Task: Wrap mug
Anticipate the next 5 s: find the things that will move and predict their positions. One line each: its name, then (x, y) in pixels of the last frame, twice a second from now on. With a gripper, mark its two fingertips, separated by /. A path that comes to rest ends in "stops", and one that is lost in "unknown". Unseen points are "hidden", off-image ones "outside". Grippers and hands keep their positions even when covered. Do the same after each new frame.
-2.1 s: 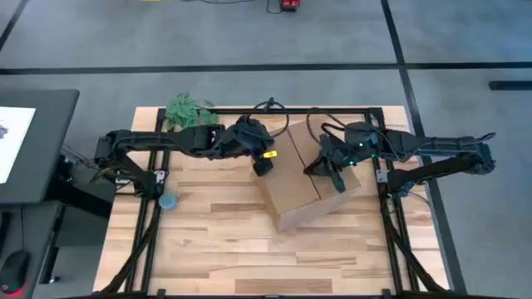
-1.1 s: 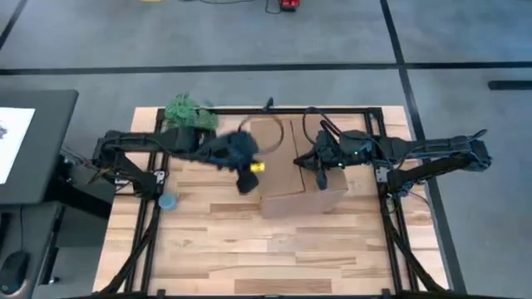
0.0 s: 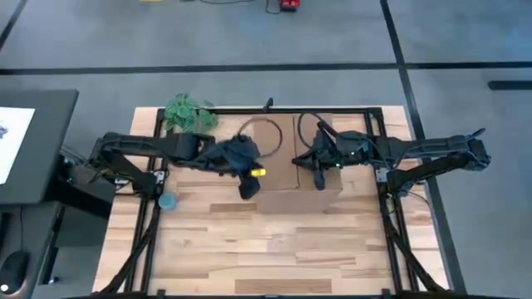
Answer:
left gripper: (254, 172)/(254, 169) (255, 179)/(255, 176) (257, 179)/(257, 175) (258, 178)/(258, 174) (258, 178)/(258, 174) (254, 179)/(254, 175) (254, 174)/(254, 171) (238, 166)/(238, 163) (223, 158)/(222, 155) (213, 161)/(212, 159) (203, 164)/(203, 162)
right gripper: (292, 160)/(292, 163) (291, 161)/(292, 164) (288, 150)/(288, 153) (286, 143)/(286, 145) (287, 142)/(287, 145) (285, 140)/(285, 143) (285, 140)/(285, 142) (286, 140)/(286, 142) (287, 140)/(287, 143) (305, 142)/(306, 145) (324, 144)/(324, 146)

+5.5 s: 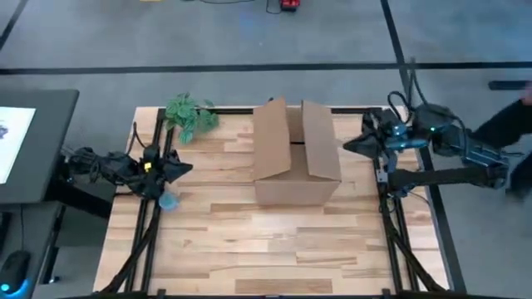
left gripper: (193, 168)/(193, 165) (197, 166)/(197, 165) (206, 164)/(206, 163) (210, 159)/(209, 157) (210, 156)/(210, 155) (211, 158)/(211, 157) stops
right gripper: (343, 145)/(343, 148) (360, 163)/(360, 166) (352, 174)/(352, 176) (341, 174)/(342, 177) (340, 167)/(341, 171) (340, 171)/(340, 175) (339, 187)/(339, 189) (340, 192)/(341, 194) (338, 189)/(339, 190) stops

